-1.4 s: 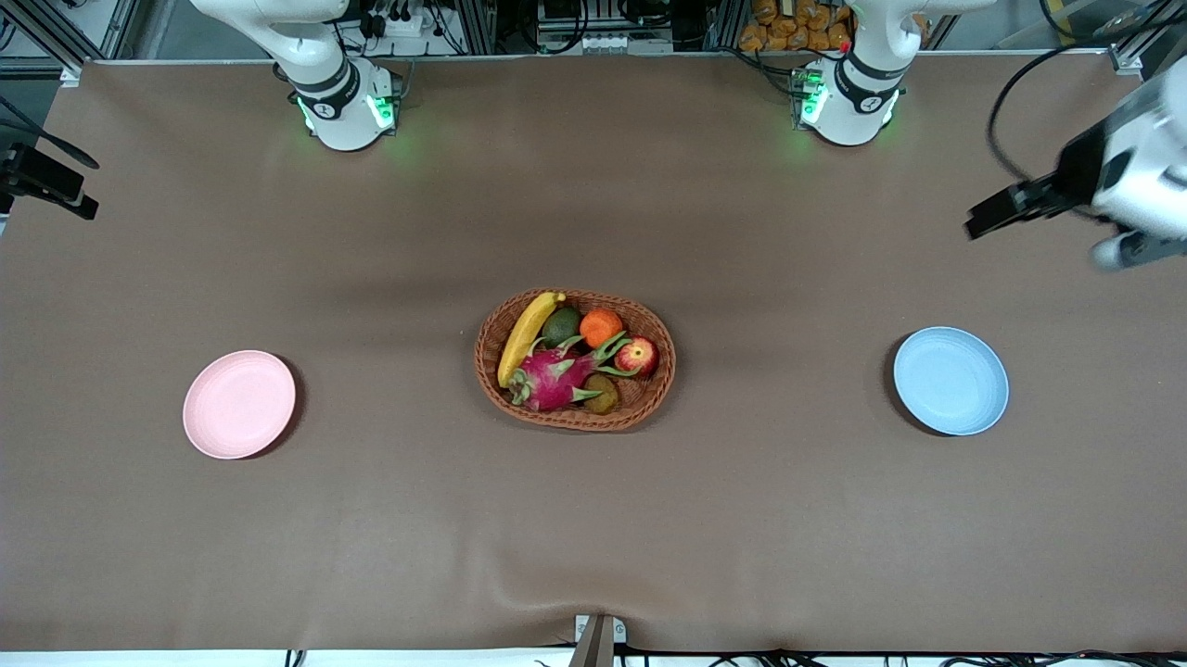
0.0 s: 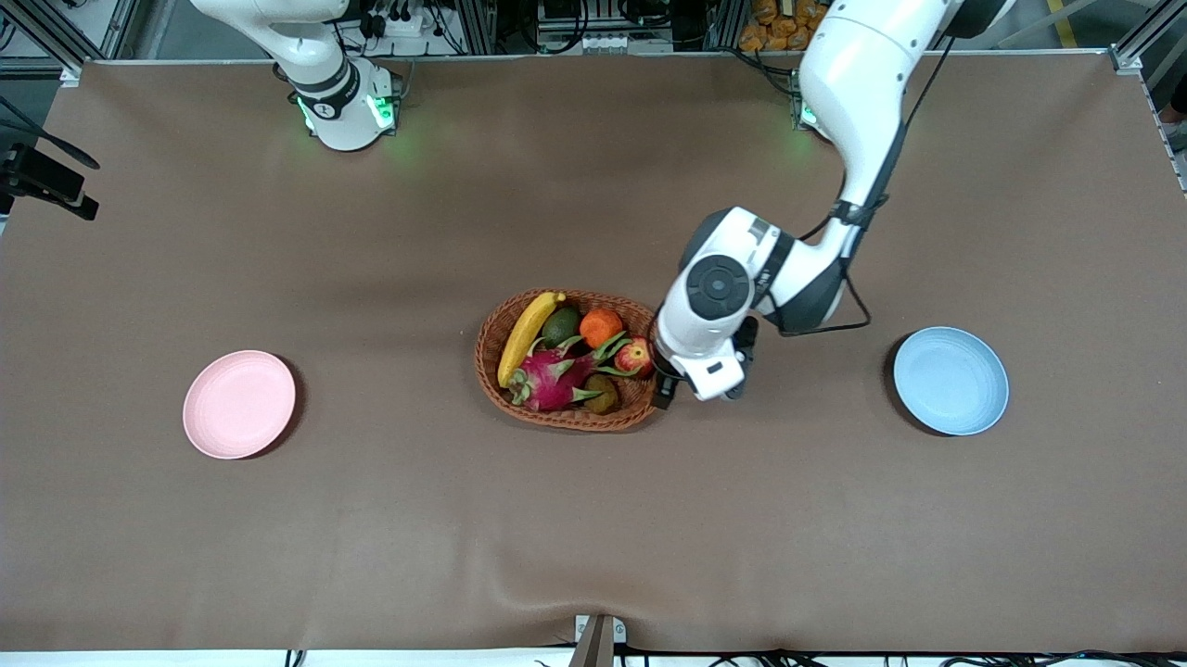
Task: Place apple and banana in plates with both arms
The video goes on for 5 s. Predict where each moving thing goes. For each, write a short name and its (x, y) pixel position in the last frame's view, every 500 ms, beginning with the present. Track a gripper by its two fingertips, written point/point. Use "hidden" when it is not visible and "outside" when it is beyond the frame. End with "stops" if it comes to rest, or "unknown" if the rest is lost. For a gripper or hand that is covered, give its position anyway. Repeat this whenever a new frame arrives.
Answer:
red apple: (634, 356) (634, 356) (634, 356) (635, 357) (652, 350) (739, 321) (868, 299) (951, 296) (962, 323) (965, 332) (968, 339)
robot's left gripper: (661, 395)/(674, 346) (637, 377)/(652, 331) (636, 376)/(649, 330) (634, 372)/(644, 335) (658, 379)/(667, 340) (744, 330)/(759, 285) (880, 309)/(902, 263) (962, 319)/(991, 280) (960, 344)/(987, 312) (966, 351)/(992, 323) (963, 362)/(986, 337)
robot's right gripper: (12, 206)/(92, 212) (12, 206)/(92, 212) (12, 206)/(92, 212) (12, 206)/(92, 212) (13, 207)/(93, 213) (56, 224)/(134, 225) (229, 285)/(298, 273) (329, 310)/(389, 293) (441, 331)/(492, 307) (493, 328)/(540, 298) (521, 316)/(568, 293)

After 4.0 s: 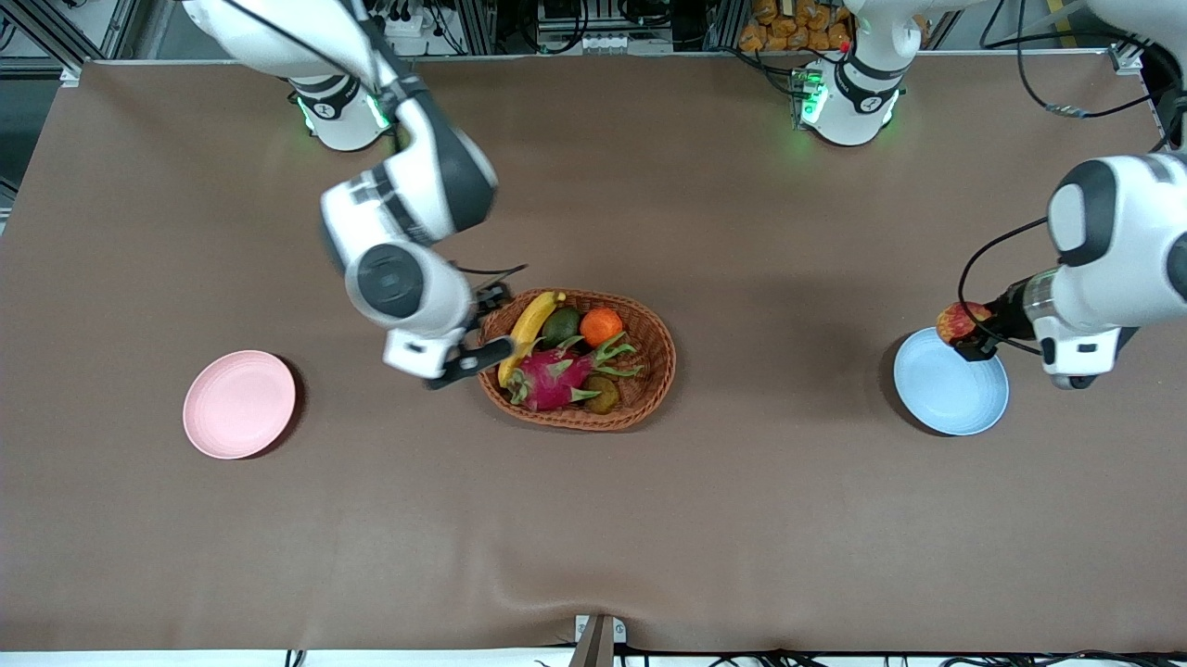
red apple: (963, 324) (965, 332) (968, 340) (971, 348) (977, 361) stops
yellow banana: (525, 333) (525, 333) (525, 333) (525, 333) (525, 333) (525, 334) (523, 340) (510, 338) (457, 319) (320, 355) (221, 371)
robot's left gripper: (959, 345)/(986, 313) (967, 351)/(992, 323) (963, 363)/(986, 337) (972, 365)/(995, 339) (992, 377)/(1022, 343) (1030, 360)/(1070, 324) (1051, 306)/(1108, 268) (1051, 269)/(1115, 234) (1060, 253)/(1136, 231) (1069, 226)/(1149, 205) (1087, 225)/(1170, 205)
robot's right gripper: (445, 331)/(496, 307) (493, 328)/(540, 299) (522, 315)/(569, 292) (536, 301)/(583, 282) (542, 305)/(579, 290) (543, 303)/(569, 293) (545, 305)/(557, 300) (529, 303)/(540, 299) (483, 268)/(495, 265) (337, 317)/(350, 316) (227, 332)/(239, 331)

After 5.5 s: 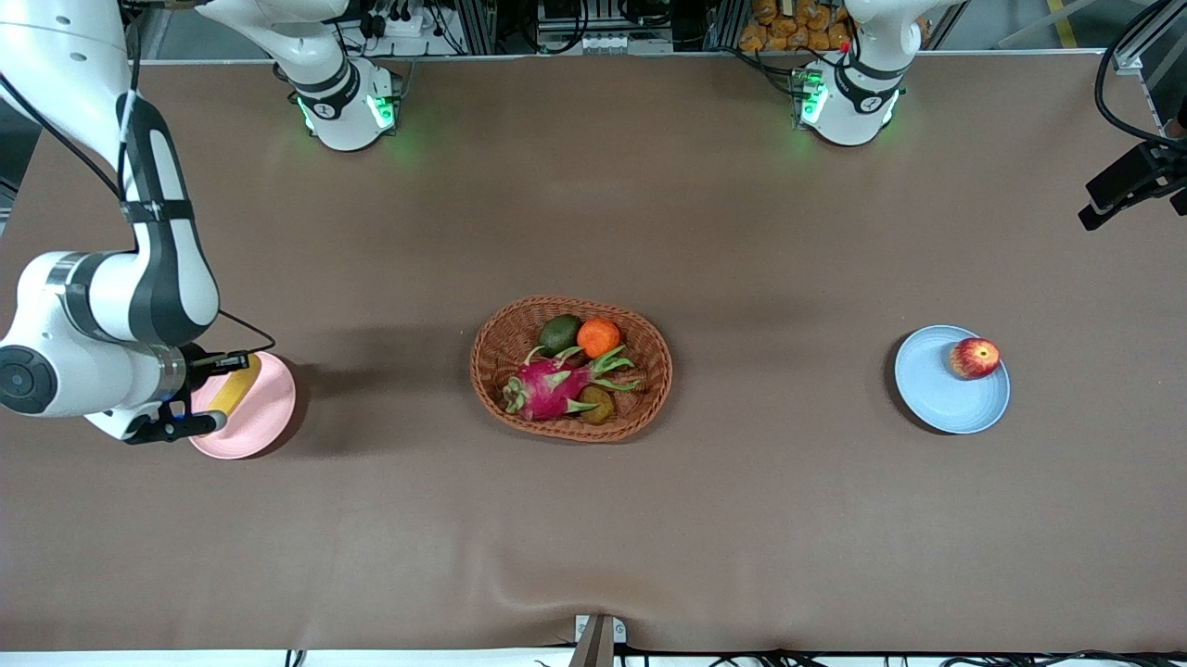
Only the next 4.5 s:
robot's left gripper: (1088, 223)/(1173, 208) (1093, 223)/(1179, 209) (1070, 237)/(1151, 227) (1057, 217)/(1138, 208) (1064, 196)/(1146, 187) (1075, 199)/(1157, 189) (1073, 203)/(1155, 193) (1076, 199)/(1157, 188) (1077, 186)/(1160, 174) (1063, 181)/(1148, 170)
robot's right gripper: (229, 364)/(240, 362) (193, 385)/(233, 377) (92, 328)/(164, 317) (46, 220)/(122, 220) (35, 214)/(111, 217) (32, 213)/(108, 217) (30, 213)/(106, 217) (31, 215)/(108, 218) (40, 216)/(117, 218) (41, 216)/(118, 218)

